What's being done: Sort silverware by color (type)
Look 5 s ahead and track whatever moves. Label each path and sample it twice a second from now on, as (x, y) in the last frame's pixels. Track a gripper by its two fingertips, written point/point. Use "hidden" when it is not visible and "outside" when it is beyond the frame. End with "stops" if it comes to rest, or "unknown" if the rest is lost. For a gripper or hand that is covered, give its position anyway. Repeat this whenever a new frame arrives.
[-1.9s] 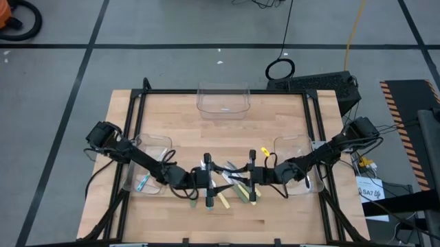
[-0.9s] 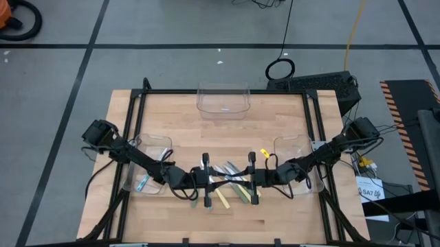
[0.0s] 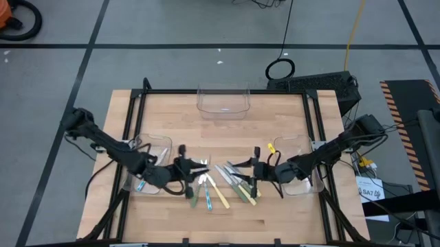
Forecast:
blue-handled knife: (206, 167) (184, 151) (168, 145) (161, 151) (155, 156) (153, 161) (155, 159) (156, 162) (157, 167) stops
robot's left gripper: (208, 166)/(209, 168) (183, 156)/(184, 158) (160, 158)/(161, 159) (147, 164)/(148, 166) (140, 170)/(142, 172) (139, 171)/(141, 173) (141, 173)/(142, 175) (140, 174)/(143, 176) (142, 171)/(145, 174) (159, 163)/(162, 167) (177, 162)/(179, 167)
robot's right gripper: (231, 172)/(232, 165) (240, 169)/(241, 162) (240, 169)/(241, 162) (241, 169)/(242, 162) (241, 169)/(242, 162) (241, 169)/(242, 162) (241, 169)/(242, 162) (241, 169)/(242, 162) (241, 169)/(242, 162) (243, 170)/(244, 164) (234, 182)/(235, 176)

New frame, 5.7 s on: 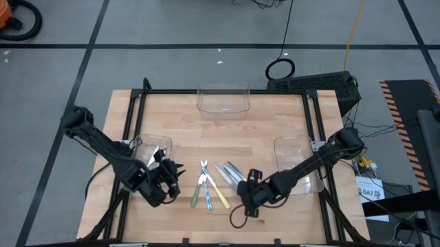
robot's left gripper: (184, 166)/(186, 171) (187, 169)/(189, 174) (187, 169)/(189, 174) (189, 170)/(190, 175) (189, 173)/(191, 178) stops
robot's right gripper: (242, 198)/(243, 192) (248, 206)/(249, 200) (247, 204)/(248, 199) (231, 208)/(233, 202) (219, 203)/(221, 197) (206, 201)/(208, 195) (205, 195)/(207, 189) (205, 194)/(208, 189) (205, 192)/(207, 187) (207, 198)/(208, 192) (209, 199)/(211, 193)

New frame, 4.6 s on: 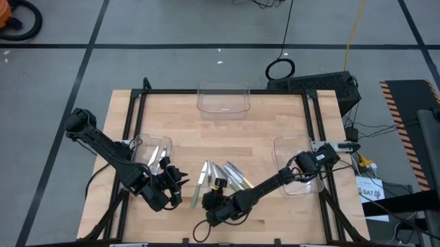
blue-handled knife: (210, 185) (213, 186) (215, 186) (219, 185) (223, 183) (234, 182) (245, 180) (247, 174) (245, 171) (245, 172) (242, 176)
robot's left gripper: (188, 175)/(190, 180) (188, 176)/(190, 181) (188, 176)/(190, 180) (188, 176)/(190, 180) (189, 174)/(190, 179) (190, 169)/(192, 174) (196, 168)/(197, 173) (198, 165)/(199, 171) (199, 164)/(200, 170) (208, 169)/(209, 175) (217, 180)/(217, 185)
robot's right gripper: (207, 200)/(208, 194) (209, 200)/(211, 194) (210, 201)/(215, 191) (213, 197)/(216, 189) (216, 187)/(217, 186) (222, 183)/(222, 182) (238, 182)/(239, 181) (251, 179)/(252, 178) (252, 170)/(253, 169) (242, 171)/(242, 170) (237, 175)/(237, 173)

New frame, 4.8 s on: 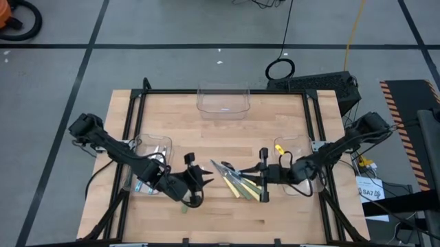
blue-handled knife: (243, 174) (241, 180) (239, 180) (232, 182) (225, 183) (225, 183) (225, 183) (215, 173) (189, 155) (171, 149) (158, 157)
robot's left gripper: (214, 174)/(215, 179) (221, 180)/(222, 189) (227, 178)/(228, 193) (230, 177)/(231, 192) (230, 179)/(231, 194) (230, 183)/(230, 189) (229, 185)/(229, 188) (217, 174)/(218, 177) (188, 158)/(189, 161) (161, 159)/(163, 161) (142, 171)/(144, 174)
robot's right gripper: (238, 173)/(239, 172) (236, 179)/(236, 178) (235, 180)/(235, 178) (228, 185)/(228, 183) (226, 185)/(226, 184) (225, 186)/(225, 184) (224, 184)/(224, 180) (224, 174)/(227, 167) (234, 165)/(238, 158) (246, 163)/(250, 157) (246, 163)/(250, 158)

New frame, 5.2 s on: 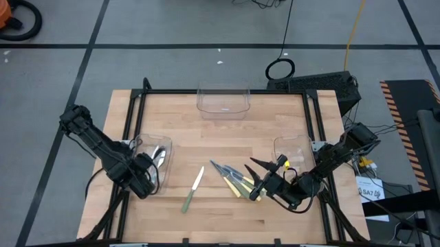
robot's left gripper: (135, 175)/(137, 178) (127, 179)/(129, 182) (129, 177)/(131, 180) (130, 177)/(132, 180) (131, 176)/(134, 178) (134, 176)/(136, 178) (135, 173)/(137, 176) (140, 169)/(142, 175) (178, 153)/(180, 160) (193, 165)/(195, 172) (196, 171)/(197, 178)
robot's right gripper: (246, 164)/(250, 158) (245, 164)/(250, 158) (245, 164)/(250, 158) (245, 163)/(250, 158) (246, 163)/(250, 158) (245, 164)/(250, 158) (245, 163)/(250, 158) (246, 163)/(250, 157) (242, 171)/(247, 165) (230, 193)/(231, 186) (239, 199)/(240, 192)

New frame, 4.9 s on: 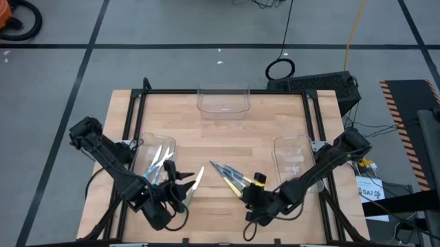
yellow-handled knife: (225, 179) (225, 179) (225, 179) (225, 178) (223, 180) (220, 182) (218, 182) (219, 175) (221, 163) (223, 145) (225, 124)
robot's right gripper: (239, 198)/(240, 191) (233, 197)/(235, 191) (232, 197)/(233, 191) (232, 193)/(234, 187) (231, 191)/(233, 186) (228, 188)/(230, 185) (228, 186)/(229, 183) (230, 181)/(231, 177) (234, 170)/(236, 167) (237, 153)/(238, 150) (238, 130)/(239, 127)

